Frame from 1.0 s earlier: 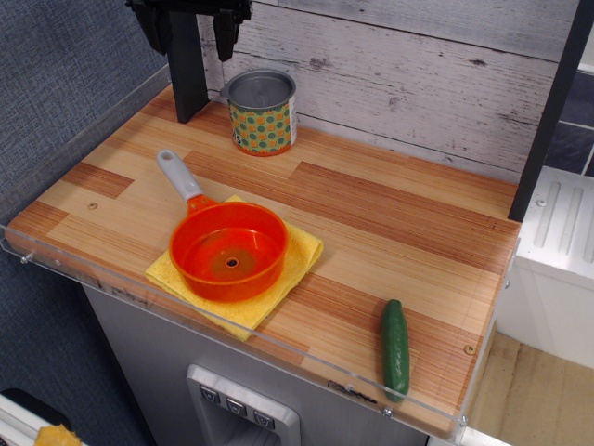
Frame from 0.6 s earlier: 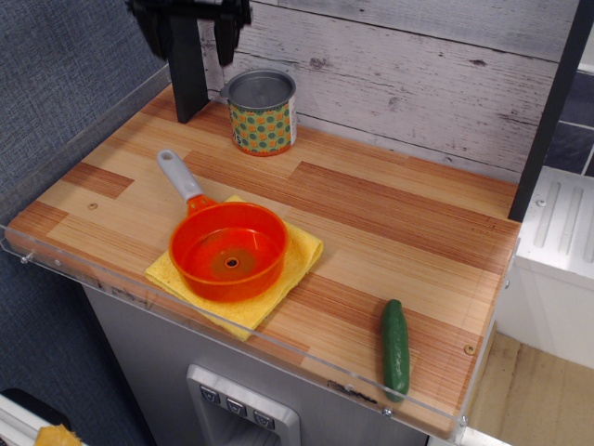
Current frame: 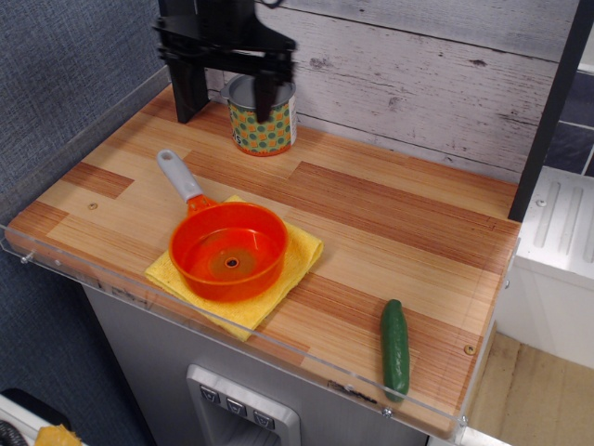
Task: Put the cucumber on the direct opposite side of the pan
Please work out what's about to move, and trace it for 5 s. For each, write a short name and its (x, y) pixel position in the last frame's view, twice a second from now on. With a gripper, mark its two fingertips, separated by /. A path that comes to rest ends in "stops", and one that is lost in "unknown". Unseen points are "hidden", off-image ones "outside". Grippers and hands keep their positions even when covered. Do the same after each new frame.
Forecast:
green cucumber: (395, 349) (395, 349) (395, 349) (394, 349) (393, 348) (372, 333) (326, 253) (211, 172) (129, 156) (89, 183) (87, 208)
black robot gripper: (188, 107)/(263, 121) (240, 186)/(319, 201) (292, 266)/(376, 282) (319, 309)/(399, 328) (346, 353)/(421, 374) (347, 343)/(392, 354) (303, 267)/(344, 272) (195, 192)/(231, 186) (114, 177)/(150, 166) (72, 198)/(110, 191) (71, 219)/(105, 215)

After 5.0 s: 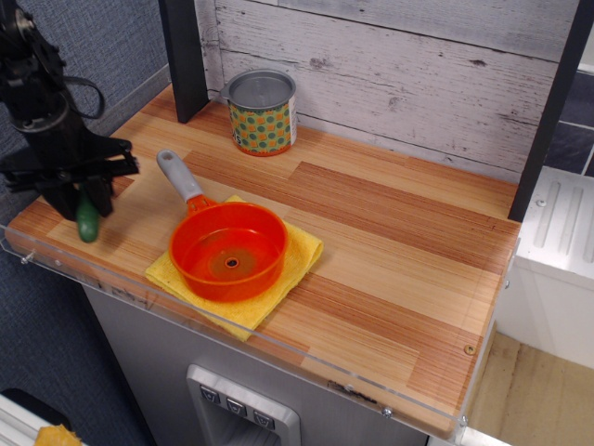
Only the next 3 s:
green cucumber: (87, 208) (86, 217) (79, 225) stops
black robot gripper: (71, 219)/(105, 215) (69, 230)/(107, 224) (53, 231)/(118, 221) (50, 216)/(120, 208) (56, 176)/(133, 169) (147, 141)/(224, 137) (230, 79)/(308, 84)

